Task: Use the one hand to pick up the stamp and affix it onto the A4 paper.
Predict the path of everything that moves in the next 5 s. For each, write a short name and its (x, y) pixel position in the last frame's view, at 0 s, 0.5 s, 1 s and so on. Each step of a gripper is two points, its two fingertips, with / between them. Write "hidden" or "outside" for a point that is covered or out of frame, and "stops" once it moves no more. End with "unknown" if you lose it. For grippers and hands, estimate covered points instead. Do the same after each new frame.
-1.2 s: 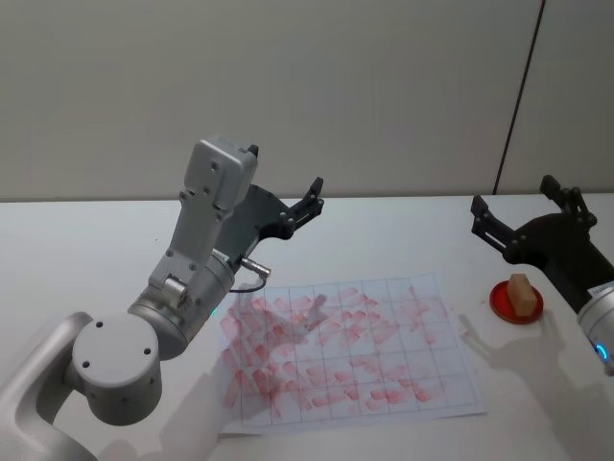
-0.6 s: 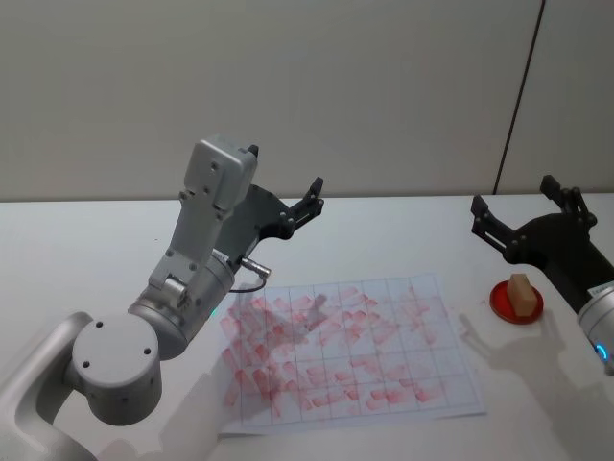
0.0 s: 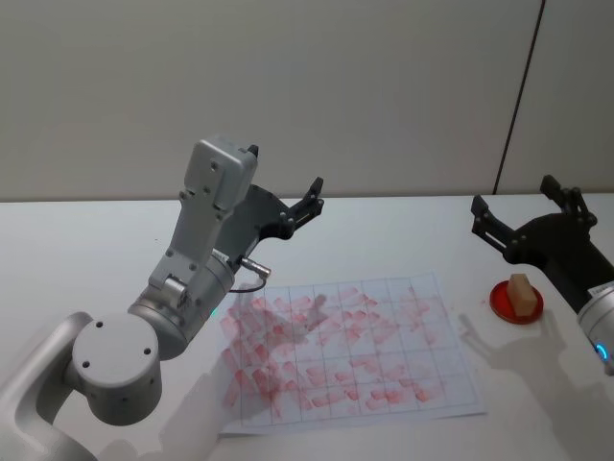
wooden stamp: (521, 294) (521, 294) (521, 294) (521, 294) (521, 294) (522, 293) (519, 287) (508, 280) (465, 287) (423, 293) (416, 306)
robot's right gripper: (476, 206)/(541, 186) (493, 219)/(558, 205) (506, 240)/(569, 230) (503, 263)/(563, 257) (496, 283)/(555, 277) (503, 290)/(540, 286) (515, 293)/(528, 292) (505, 272)/(518, 270) (455, 257)/(469, 253) (410, 292)/(422, 287) (413, 314)/(426, 308)

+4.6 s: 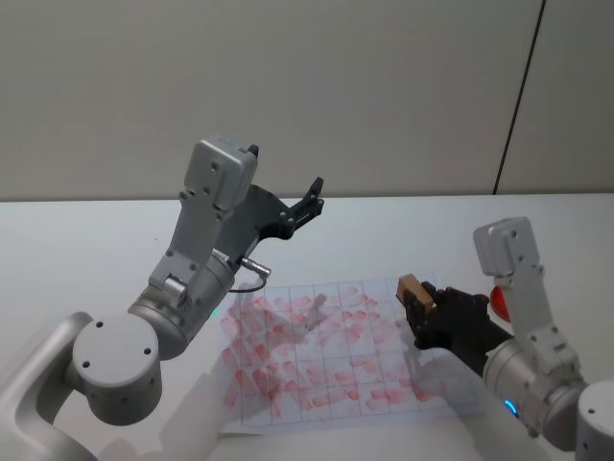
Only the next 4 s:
wooden stamp: (414, 295) (417, 309) (419, 323) (420, 332) (418, 331) (417, 303) (440, 258) (495, 255) (531, 273)
robot's right gripper: (408, 299)/(421, 294) (414, 317)/(427, 311) (415, 330)/(427, 323) (414, 338)/(425, 332) (412, 338)/(424, 333) (410, 318)/(422, 313) (431, 258)/(444, 253) (486, 255)/(500, 250) (526, 277)/(540, 274)

